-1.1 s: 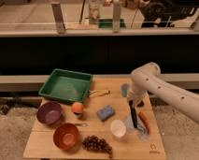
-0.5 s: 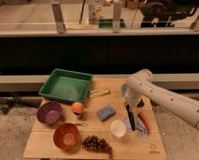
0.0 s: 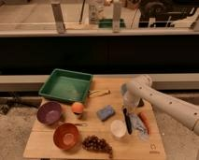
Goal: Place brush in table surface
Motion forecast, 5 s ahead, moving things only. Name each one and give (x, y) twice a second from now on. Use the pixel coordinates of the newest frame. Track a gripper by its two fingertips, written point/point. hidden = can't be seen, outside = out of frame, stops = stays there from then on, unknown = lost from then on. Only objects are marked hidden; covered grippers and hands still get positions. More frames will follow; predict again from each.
robot gripper: (123, 112)/(128, 112) (121, 113)/(127, 113) (118, 110)/(130, 114) (116, 107)/(133, 114) (114, 105)/(134, 114) stops

